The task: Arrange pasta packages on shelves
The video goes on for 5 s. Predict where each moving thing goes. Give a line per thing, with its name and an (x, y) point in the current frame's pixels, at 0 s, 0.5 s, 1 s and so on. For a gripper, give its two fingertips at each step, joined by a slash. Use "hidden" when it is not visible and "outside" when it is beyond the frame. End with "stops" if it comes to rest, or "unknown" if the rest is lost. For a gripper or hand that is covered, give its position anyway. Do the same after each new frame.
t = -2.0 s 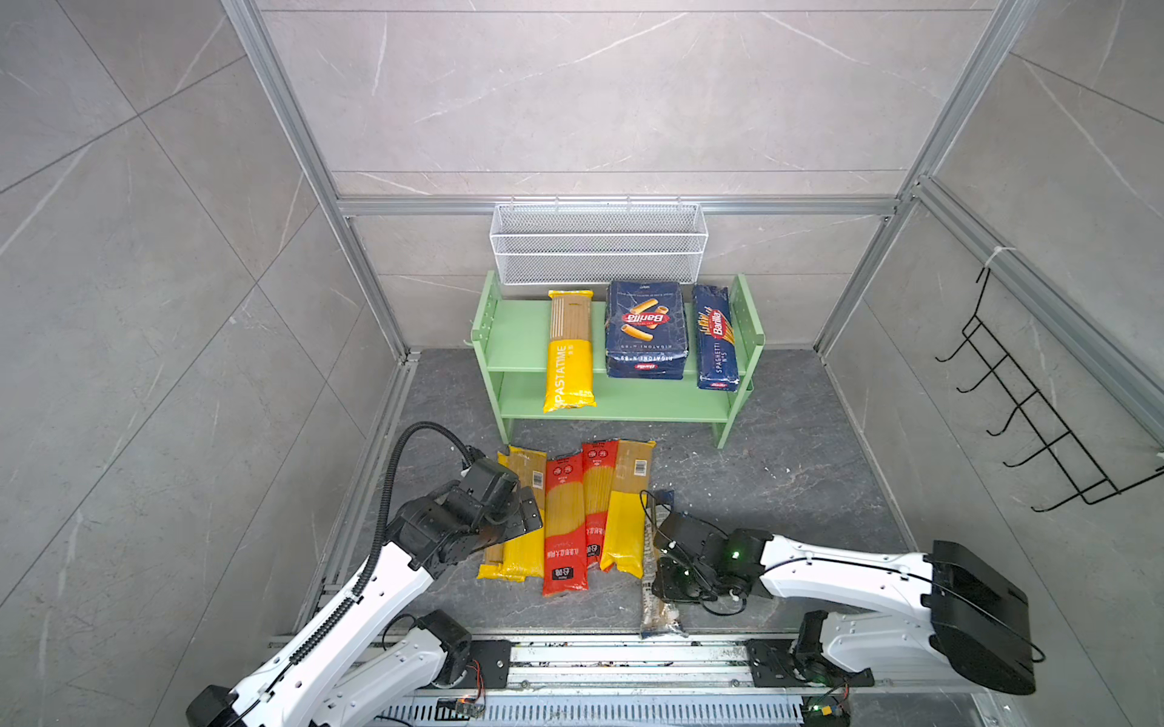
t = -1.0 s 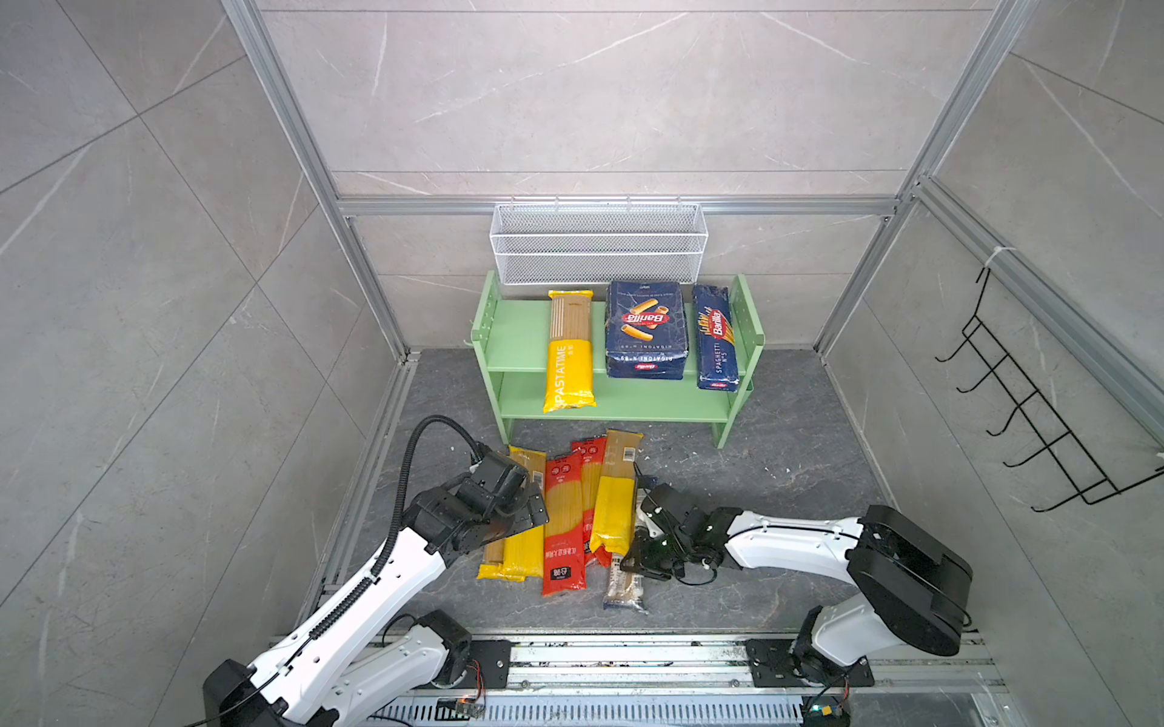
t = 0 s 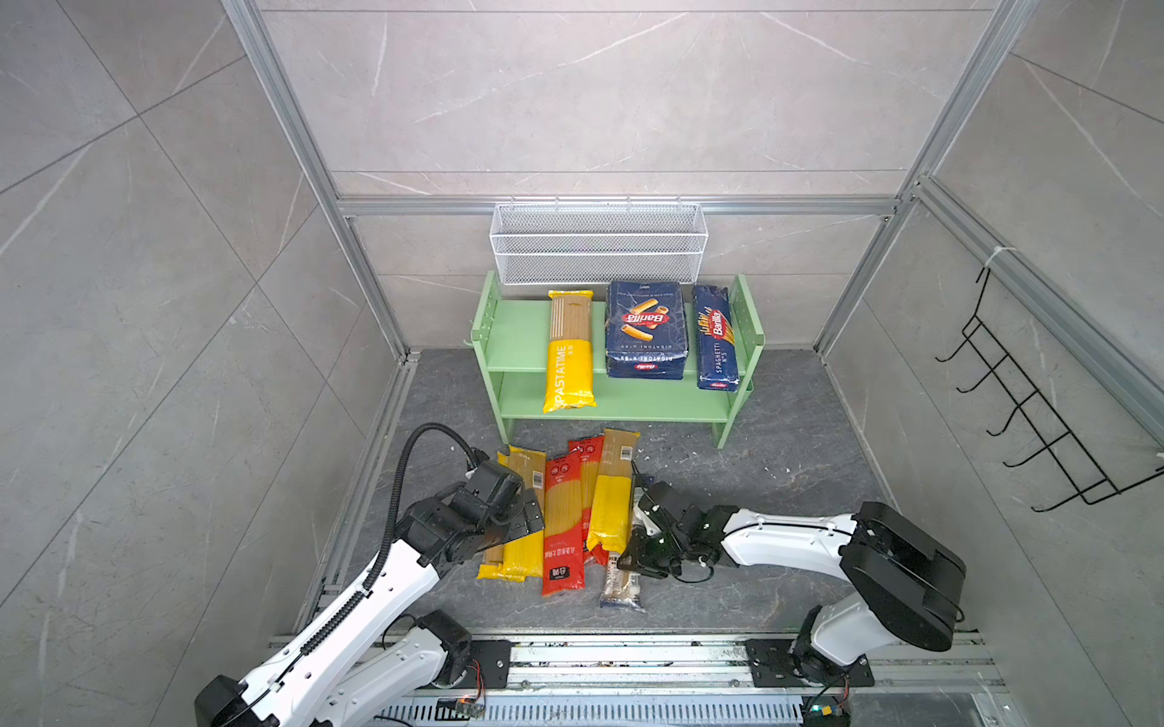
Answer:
clear and blue spaghetti bag: (631, 542) (635, 544) (647, 548) (656, 542) (660, 530) (635, 474) (577, 401) (521, 334) stops
robot's left gripper: (488, 528)/(537, 511) (486, 529)/(534, 512) (488, 523)/(537, 506) (491, 516)/(540, 498) (483, 511)/(534, 493) (481, 504)/(532, 486) (480, 499)/(533, 485) (477, 503)/(528, 490) (478, 504)/(529, 490) (485, 502)/(534, 488) (487, 500)/(537, 487)
robot's right gripper: (619, 567)/(629, 570) (625, 571)/(634, 574) (639, 576)/(647, 580) (650, 573)/(657, 577) (659, 563)/(666, 565) (637, 511)/(643, 512) (565, 431)/(572, 432) (518, 368)/(526, 370) (520, 365)/(527, 368) (521, 350)/(530, 355) (527, 326)/(541, 334)

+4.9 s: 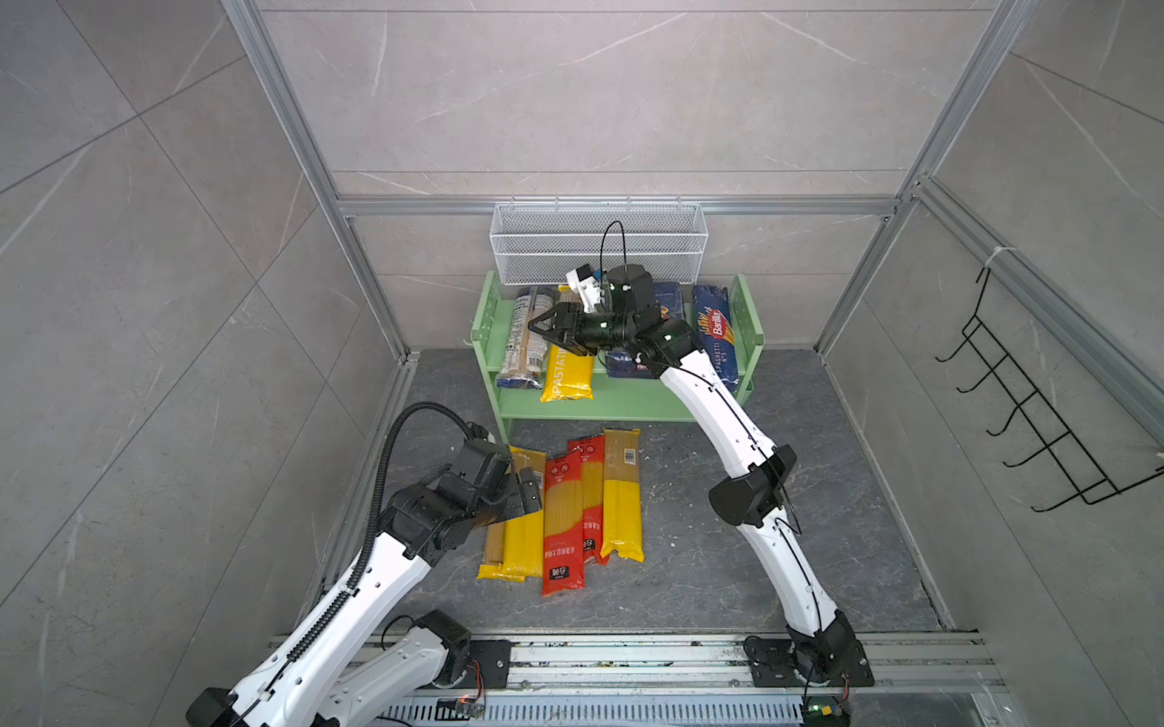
yellow spaghetti bag: (620, 494) (620, 494) (620, 494) (620, 494) (621, 494) (622, 494) (624, 494) (629, 491) (644, 497) (665, 510) (680, 507)
robot's left gripper: (487, 500)/(537, 487) (484, 500)/(534, 486) (482, 528)/(530, 510) (511, 548)/(557, 535) (538, 561)/(584, 555) (522, 567)/(568, 557) (515, 570)/(562, 558) (512, 571)/(559, 559) (500, 571)/(548, 559) (499, 562)/(547, 550) (498, 560)/(547, 549)
robot's right gripper: (527, 326)/(542, 334) (521, 349)/(538, 354) (586, 449)/(606, 445) (631, 509)/(652, 505) (640, 540)/(673, 535) (615, 540)/(658, 531) (603, 530)/(645, 522) (621, 529)/(641, 526) (641, 537)/(650, 536) (672, 565)/(682, 563) (690, 564)/(701, 563)

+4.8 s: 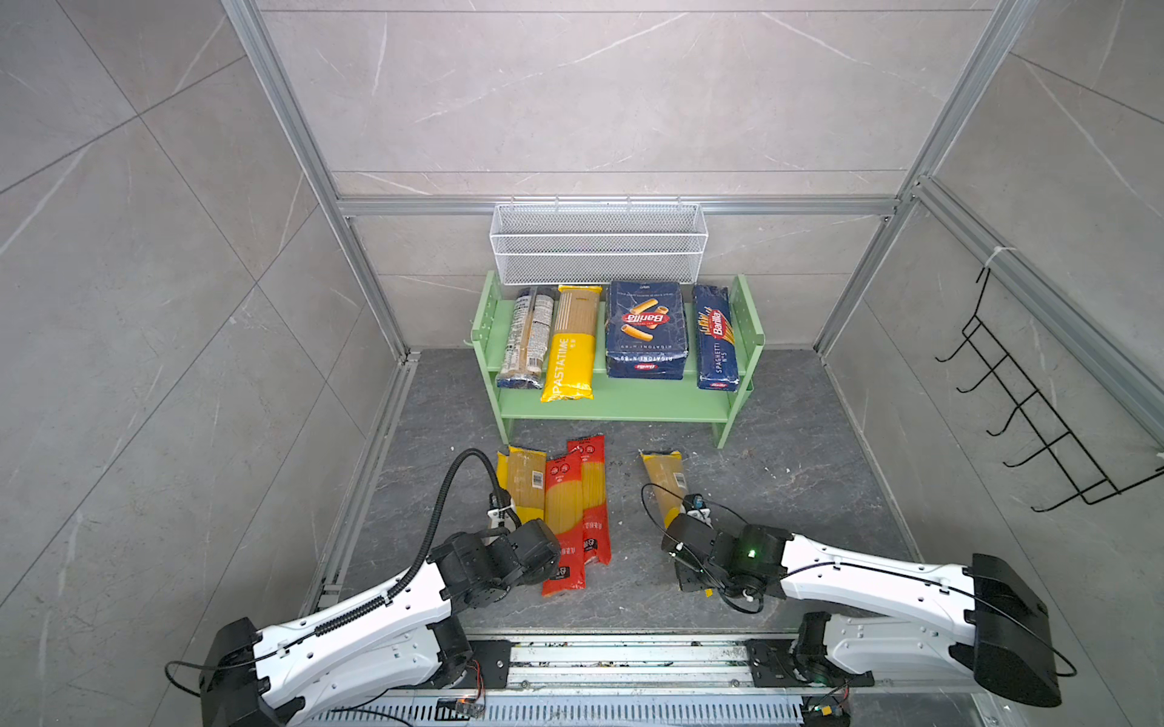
yellow spaghetti bag: (678, 518) (682, 490) (685, 462) (686, 436) (686, 412) (690, 390) (691, 374) (691, 371) (691, 372) (689, 382) (692, 390)
robot's left gripper: (498, 561)/(547, 550) (499, 557)/(548, 546) (501, 551)/(550, 540) (500, 544)/(550, 533) (498, 535)/(549, 525) (501, 522)/(551, 513) (507, 516)/(557, 507) (508, 517)/(558, 508) (506, 516)/(556, 506) (501, 523)/(551, 513) (494, 529)/(543, 517)
robot's right gripper: (683, 565)/(693, 563) (702, 557)/(713, 555) (699, 523)/(710, 521) (689, 487)/(699, 486) (681, 465)/(691, 464) (685, 441)/(695, 441) (687, 427)/(697, 428) (685, 426)/(699, 426) (682, 426)/(705, 427) (696, 431)/(731, 435) (684, 446)/(720, 449)

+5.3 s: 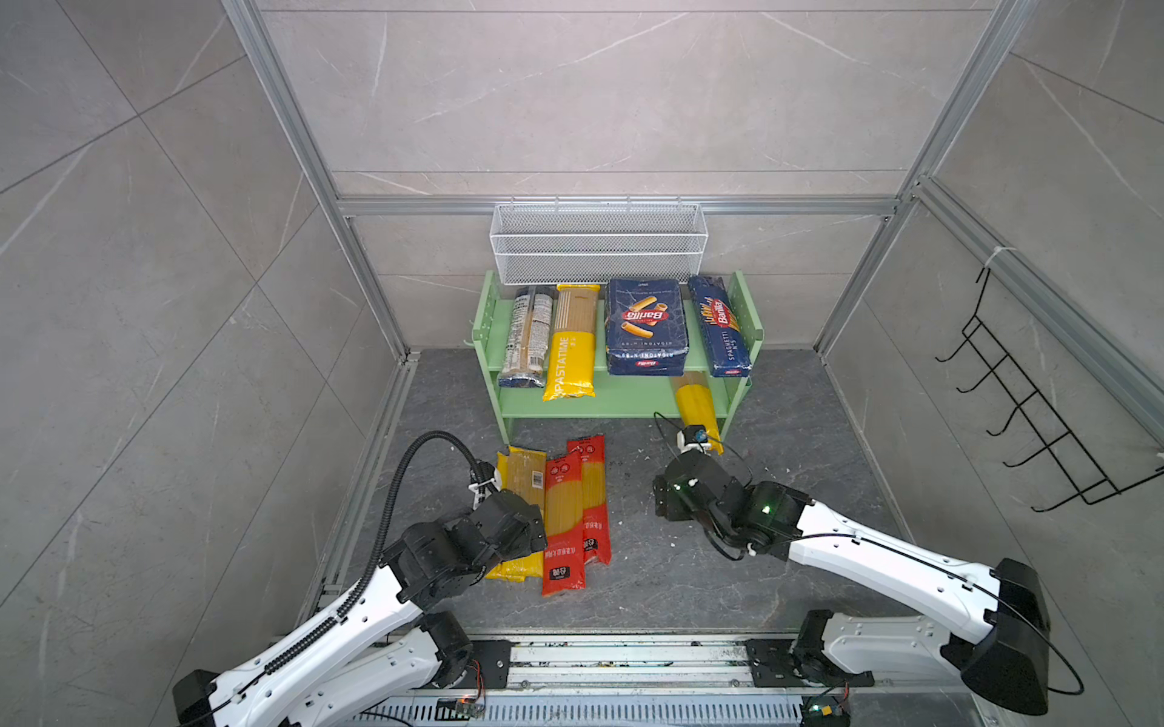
robot's left gripper: (490, 532)/(540, 520) (460, 548)/(511, 532) (487, 565)/(534, 551) (536, 565)/(581, 555) (549, 557)/(592, 547) (564, 550)/(601, 539) (575, 568)/(618, 561) (557, 582)/(589, 573) (534, 596)/(580, 586) stops
robot's right gripper: (654, 484)/(691, 482) (592, 538)/(628, 528) (593, 544)/(629, 534) (627, 551)/(666, 541) (634, 547)/(673, 537) (640, 548)/(679, 537) (653, 545)/(692, 534) (667, 541)/(708, 531) (666, 543)/(706, 532) (677, 541)/(719, 530) (682, 537)/(725, 526)

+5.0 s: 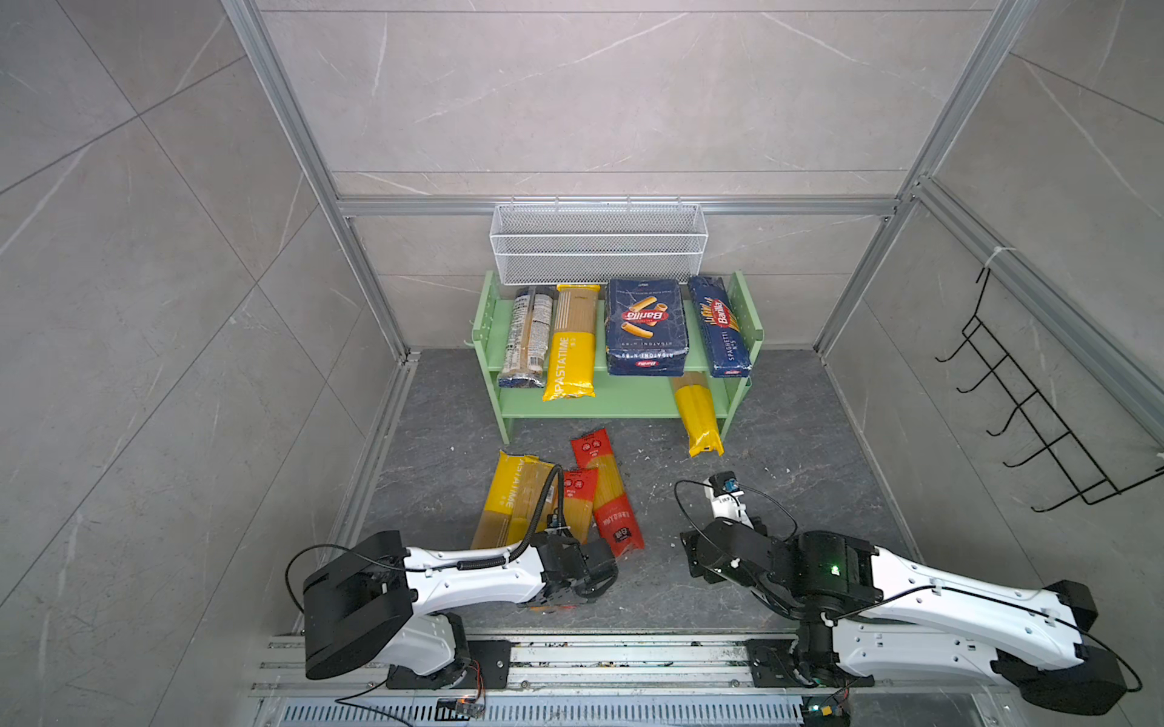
red spaghetti bag: (567, 536) (575, 538) (582, 538) (580, 537) (580, 538) (578, 537) (578, 536) (572, 539) (561, 547) (566, 532) (584, 511)
robot's left gripper: (534, 588)/(582, 586) (550, 586)/(596, 586) (570, 586)/(616, 585) (528, 592)/(576, 583) (558, 579)/(609, 576) (564, 586)/(609, 584) (579, 584)/(585, 583) (568, 586)/(576, 585) (555, 596)/(562, 596) (554, 586)/(561, 587) (573, 571)/(580, 573)

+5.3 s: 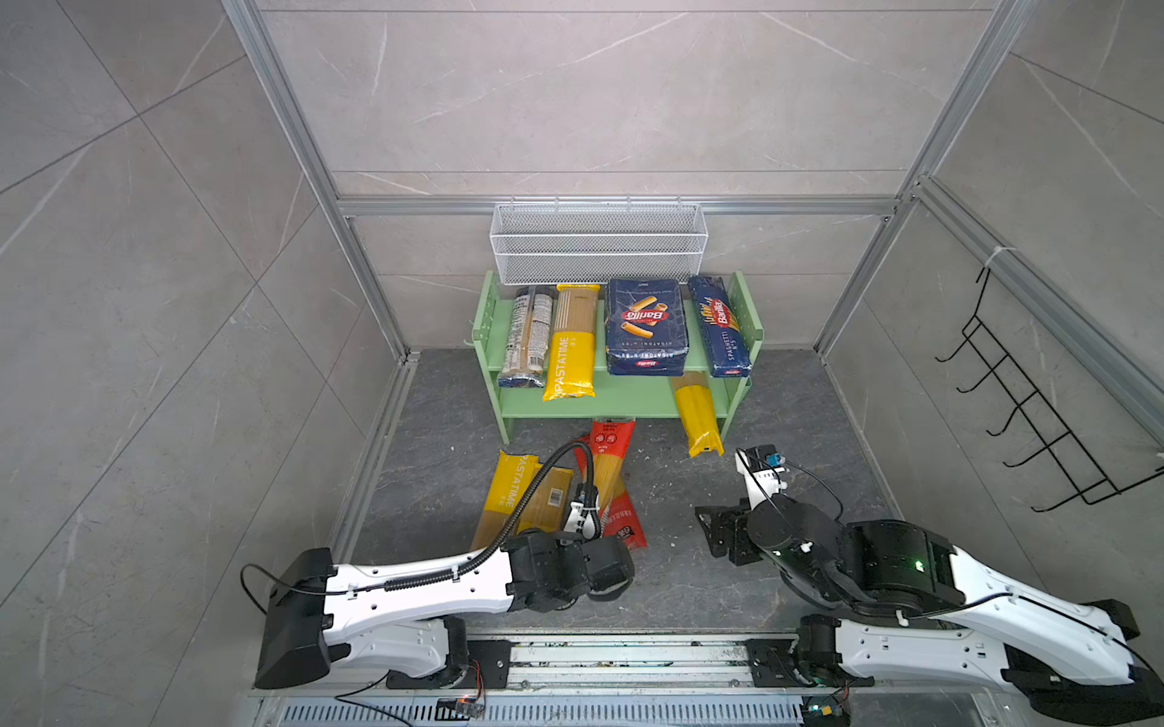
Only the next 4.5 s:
red spaghetti bag: (597, 498) (629, 454) (652, 412) (653, 395) stops
robot's left gripper: (584, 544)/(592, 546) (618, 502)/(625, 504) (634, 467)/(641, 468) (640, 441)/(647, 442) (645, 430)/(652, 430) (640, 430)/(663, 432) (636, 435)/(659, 436) (625, 448)/(652, 450) (593, 484)/(631, 485) (587, 531)/(628, 528)
robot's right gripper: (697, 511)/(740, 502) (722, 502)/(766, 495) (741, 491)/(788, 484) (758, 478)/(808, 472) (763, 470)/(815, 465) (760, 470)/(814, 464) (755, 470)/(809, 464) (735, 468)/(789, 461) (714, 468)/(767, 461) (704, 486)/(755, 479)

